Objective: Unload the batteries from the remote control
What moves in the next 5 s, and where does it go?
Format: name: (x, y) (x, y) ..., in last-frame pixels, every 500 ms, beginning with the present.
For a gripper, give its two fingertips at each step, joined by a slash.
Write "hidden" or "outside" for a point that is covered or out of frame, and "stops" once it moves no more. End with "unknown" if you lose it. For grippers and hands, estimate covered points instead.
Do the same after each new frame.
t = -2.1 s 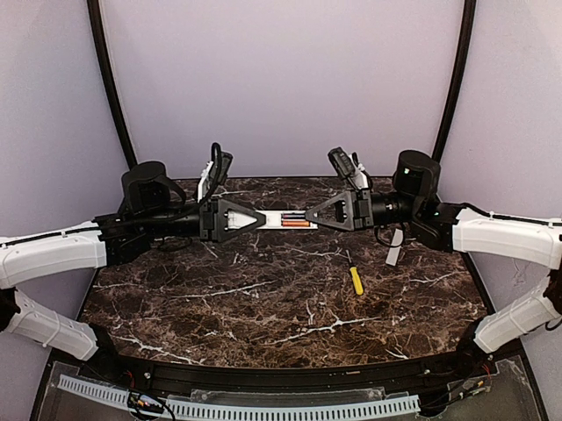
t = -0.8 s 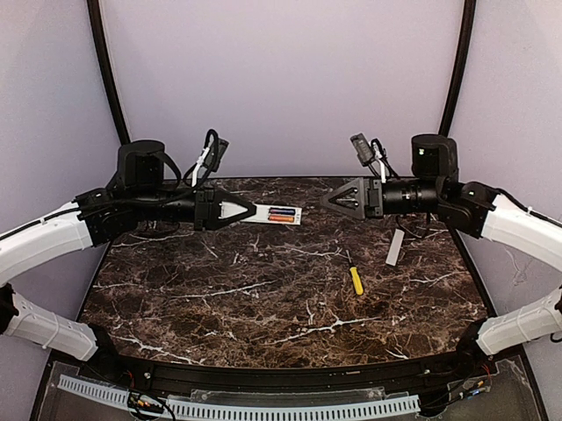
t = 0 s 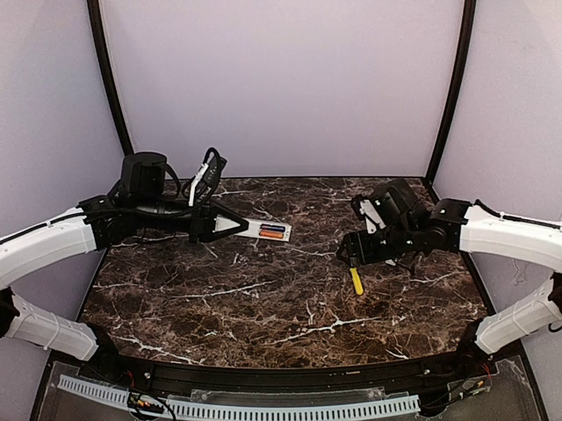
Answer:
white remote control: (254, 228) (257, 227) (266, 272) (264, 281) (263, 290) stops
yellow-handled screwdriver: (355, 275) (355, 275) (355, 275) (355, 275) (355, 275) (355, 275) (354, 275) (351, 272) (332, 248) (304, 253) (286, 270)
dark blue battery: (272, 228) (277, 225) (281, 272) (280, 279) (279, 286) stops
orange battery: (271, 234) (276, 232) (281, 277) (280, 284) (279, 290) stops
robot's left gripper: (244, 221)/(247, 224) (248, 221)/(250, 223) (258, 270)/(263, 267) (260, 279)/(267, 275) (239, 286)/(262, 280) (213, 279)/(244, 280) (187, 255)/(220, 259) (182, 251)/(214, 255) (209, 247)/(230, 249) (243, 252)/(252, 246) (254, 255)/(260, 249)
robot's right gripper: (338, 254)/(363, 250) (339, 271)/(365, 265) (338, 266)/(365, 260) (342, 269)/(368, 264) (344, 277)/(370, 271) (348, 286)/(370, 281) (353, 289)/(366, 285) (357, 285)/(362, 284) (343, 264)/(347, 262) (320, 271)/(323, 266) (307, 284)/(309, 279)

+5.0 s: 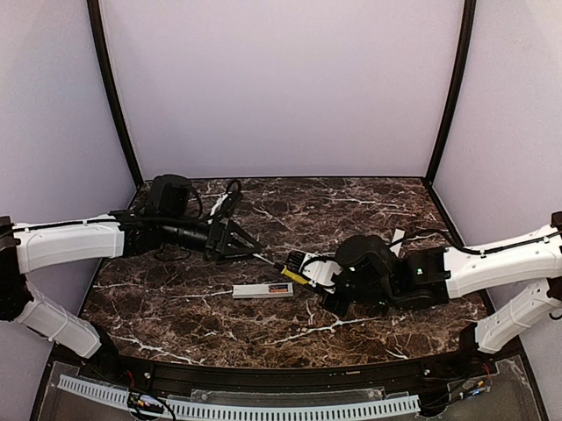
yellow-handled screwdriver: (284, 271) (278, 272) (275, 272) (274, 268) (273, 263) (271, 252) (273, 239) (272, 225) stops
robot's left gripper: (254, 256)/(260, 249) (262, 264)/(266, 260) (264, 264)/(265, 263) (262, 264)/(263, 263) (255, 255)/(256, 255) (252, 245)/(252, 244) (252, 233)/(252, 232) (254, 219)/(254, 219) stops
robot's right gripper: (306, 285)/(308, 279) (300, 285)/(302, 279) (297, 285)/(299, 279) (294, 291)/(307, 267) (296, 278)/(319, 250) (308, 252)/(322, 240) (306, 239)/(309, 230) (295, 233)/(296, 228) (283, 226)/(284, 225) (279, 227)/(280, 226) (276, 229)/(277, 228)

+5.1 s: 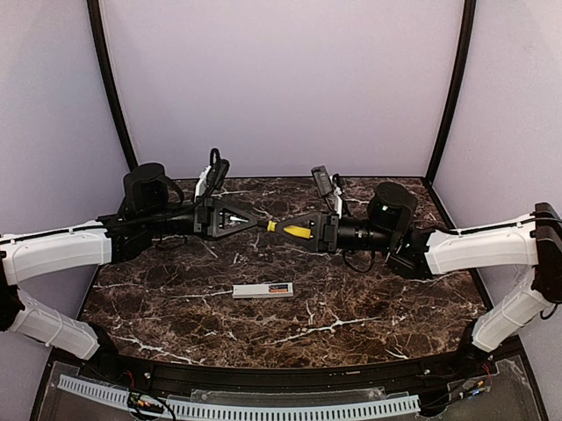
white remote control: (263, 290) (263, 290) (263, 290) (263, 290) (263, 290) (263, 290) (263, 290) (264, 290) (277, 305) (290, 320) (291, 321)
yellow-handled screwdriver: (275, 227) (275, 227) (279, 230) (297, 240) (319, 250) (335, 259) (343, 263) (351, 267) (357, 268) stops
dark blue battery: (278, 286) (278, 286) (278, 286) (278, 286) (278, 286) (278, 286) (278, 286) (279, 286) (294, 301) (306, 314) (307, 316)
orange battery: (278, 290) (278, 290) (278, 290) (278, 290) (278, 290) (278, 290) (278, 290) (279, 290) (294, 305) (307, 319) (308, 320)
robot's left gripper: (255, 220)/(255, 220) (255, 219)/(255, 218) (253, 223)/(254, 221) (224, 217)/(238, 224) (209, 221)/(226, 249) (232, 256)/(239, 289) (245, 274)/(249, 302) (253, 281)/(255, 299) (273, 301)/(274, 314) (287, 307)/(292, 330) (269, 307)/(274, 335)
robot's right gripper: (276, 229)/(277, 228) (276, 229)/(277, 228) (278, 234)/(279, 233) (295, 242)/(296, 241) (322, 250)/(324, 249) (333, 262)/(336, 260) (345, 265)/(347, 263) (351, 268)/(353, 267) (358, 266)/(360, 265) (363, 270)/(366, 268) (359, 267)/(362, 266)

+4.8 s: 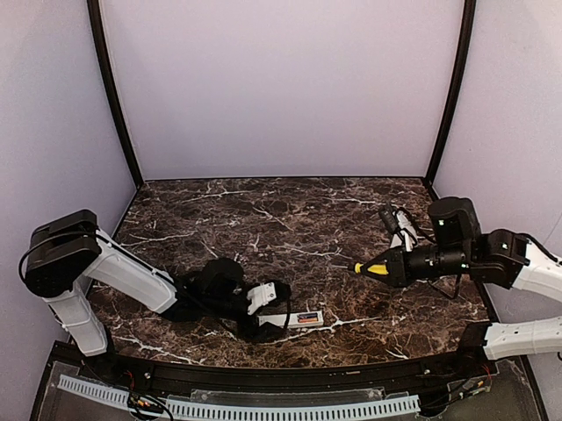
white remote control: (291, 321) (291, 321) (291, 321) (291, 320) (292, 319) (290, 318) (282, 281) (265, 240) (250, 239) (244, 238) (242, 238)
yellow-handled screwdriver: (363, 268) (357, 267) (354, 267) (354, 267) (354, 267) (355, 264) (357, 261) (359, 252) (345, 236) (325, 227) (312, 228)
dark blue battery: (307, 316) (307, 316) (307, 316) (308, 315) (308, 315) (307, 314) (298, 274) (280, 232) (265, 232) (258, 231) (256, 231)
orange battery: (308, 320) (308, 320) (308, 320) (308, 320) (308, 320) (307, 319) (299, 280) (282, 237) (266, 237) (259, 236) (258, 236)
robot's left gripper: (279, 304)/(284, 332) (259, 307)/(265, 339) (263, 299)/(270, 334) (277, 303)/(280, 333) (287, 311)/(287, 327) (286, 313)/(286, 324) (274, 276)/(277, 288) (252, 233)/(258, 246) (239, 234)/(243, 248) (231, 233)/(235, 247) (231, 234)/(235, 248)
robot's right gripper: (363, 269)/(366, 268) (354, 266)/(357, 265) (353, 267)/(356, 266) (352, 268)/(356, 267) (353, 267)/(356, 266) (354, 265)/(358, 264) (357, 262)/(360, 260) (357, 252)/(361, 250) (345, 236)/(348, 234) (324, 226)/(327, 224) (310, 230)/(314, 228)

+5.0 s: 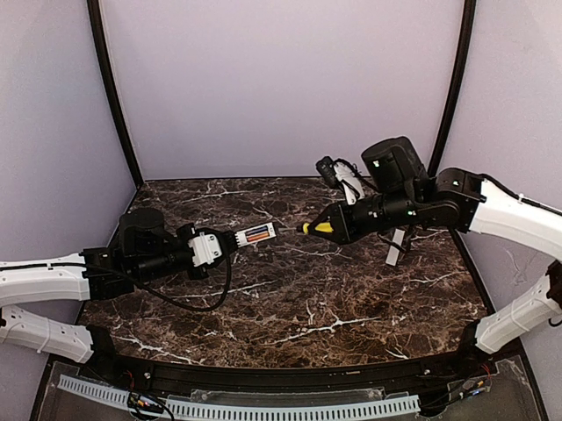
white remote control: (242, 238) (242, 241) (243, 244) (243, 244) (243, 245) (243, 246) (243, 247) (243, 249) (242, 251) (240, 255) (238, 255)
yellow-handled screwdriver: (312, 228) (305, 231) (302, 226) (301, 230) (300, 232) (299, 233) (299, 234) (297, 237) (295, 238) (291, 242) (286, 241)
dark blue battery: (256, 231) (256, 234) (257, 238) (258, 238) (258, 239) (258, 240) (257, 241) (257, 243) (256, 245) (254, 249) (252, 250)
orange battery: (258, 236) (258, 240) (259, 243) (259, 243) (259, 244) (259, 246) (258, 246) (258, 248) (257, 250) (255, 254) (252, 255)
robot's left gripper: (231, 234)/(235, 248) (231, 237)/(235, 251) (232, 240)/(236, 253) (232, 240)/(236, 254) (232, 241)/(236, 255) (232, 241)/(235, 254) (232, 241)/(235, 255) (232, 243)/(235, 257) (231, 246)/(234, 260) (230, 249)/(232, 263) (228, 251)/(231, 264)
robot's right gripper: (310, 230)/(314, 228) (302, 233)/(307, 231) (300, 228)/(305, 227) (298, 232)/(302, 231) (297, 234)/(302, 232) (298, 235)/(302, 233) (297, 235)/(302, 234) (296, 238)/(300, 236) (292, 241)/(297, 239) (288, 244)/(293, 242) (282, 243)/(287, 242)

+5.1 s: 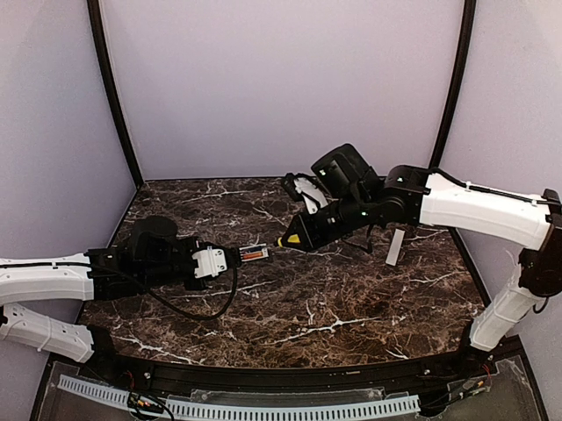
white remote control: (238, 255) (236, 260) (234, 266) (234, 267) (234, 268) (234, 269) (236, 270) (240, 270) (244, 271) stops
yellow-handled screwdriver: (285, 241) (284, 245) (285, 252) (288, 254) (289, 255) (290, 256) (287, 255) (281, 253) (275, 251) (278, 251) (285, 252)
dark blue battery: (251, 250) (250, 255) (249, 262) (249, 262) (249, 264) (249, 265) (256, 282) (267, 310) (278, 337) (287, 356) (291, 368)
orange battery: (252, 255) (251, 260) (249, 266) (249, 268) (250, 269) (250, 270) (253, 271) (256, 272) (260, 273) stops
robot's left gripper: (228, 251)/(230, 264) (226, 254)/(229, 267) (225, 260)/(227, 274) (225, 261)/(227, 275) (225, 262)/(227, 276) (225, 263)/(227, 277) (226, 264)/(227, 277) (226, 264)/(228, 278) (235, 265)/(236, 279) stops
robot's right gripper: (282, 243)/(287, 242) (280, 247)/(284, 245) (282, 254)/(286, 252) (285, 256)/(288, 254) (286, 257)/(289, 256) (287, 258)/(290, 257) (287, 259)/(291, 258) (289, 258)/(292, 258) (272, 253)/(274, 253) (273, 253)/(275, 252) (286, 252)/(289, 251)

